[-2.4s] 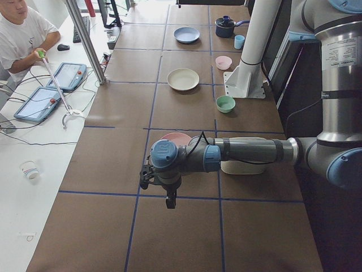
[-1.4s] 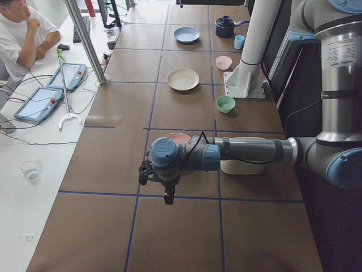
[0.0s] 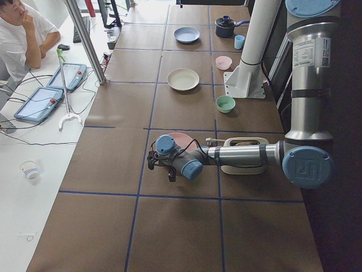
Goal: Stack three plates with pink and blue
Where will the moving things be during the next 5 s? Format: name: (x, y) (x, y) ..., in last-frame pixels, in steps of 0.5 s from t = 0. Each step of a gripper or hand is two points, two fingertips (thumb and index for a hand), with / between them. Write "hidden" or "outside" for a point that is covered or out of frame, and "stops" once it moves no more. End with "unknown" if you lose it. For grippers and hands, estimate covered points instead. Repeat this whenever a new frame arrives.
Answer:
pink plate: (178, 146) (173, 131) (168, 116) (178, 86) (186, 72) (187, 73) (185, 77) stops
human hand on the left: (24, 16)/(26, 11) (29, 18)/(33, 17) (34, 20)/(39, 22) (35, 20)/(41, 24) (23, 21)/(24, 22) (13, 22)/(11, 20) stops
robot's left gripper: (174, 178)/(175, 162) (175, 173)/(175, 162) (167, 146)/(167, 146) (173, 101)/(173, 100) (189, 84)/(189, 84) (186, 86)/(186, 85) (184, 88)/(184, 85) (182, 89)/(182, 78) stops
robot's right gripper: (180, 12)/(178, 8) (180, 12)/(178, 8) (180, 12)/(178, 9) (180, 12)/(178, 9) (180, 12)/(178, 9) (180, 12)/(178, 9) (180, 12)/(178, 9) (182, 16)/(178, 13) (183, 24)/(180, 21) (183, 31)/(181, 28) (183, 33)/(182, 31)

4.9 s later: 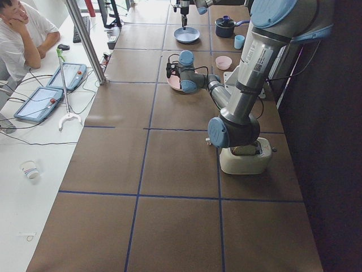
blue plate: (187, 35) (184, 37) (181, 40) (181, 49) (181, 59) (182, 70) (183, 77) stops
robot's left gripper: (181, 87)/(182, 76) (181, 87)/(181, 75) (181, 86)/(181, 74) (179, 85)/(179, 73) (177, 84)/(177, 72) (176, 84)/(176, 72) (172, 96)/(171, 84) (157, 126)/(160, 112) (142, 163)/(151, 147) (147, 185)/(156, 167) (152, 190)/(159, 171)
robot's right gripper: (183, 33)/(182, 30) (182, 33)/(182, 33) (177, 36)/(177, 36) (178, 50)/(178, 50) (183, 63)/(183, 63) (185, 66)/(185, 64) (177, 48)/(178, 45) (175, 25)/(174, 22) (175, 11)/(174, 8) (177, 8)/(176, 4) (177, 6)/(176, 2)

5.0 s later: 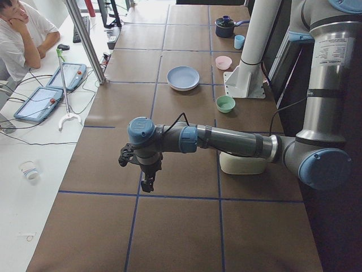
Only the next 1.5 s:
robot's left gripper: (152, 190)/(160, 171) (159, 195)/(166, 176) (158, 195)/(166, 176) (156, 193)/(164, 174)

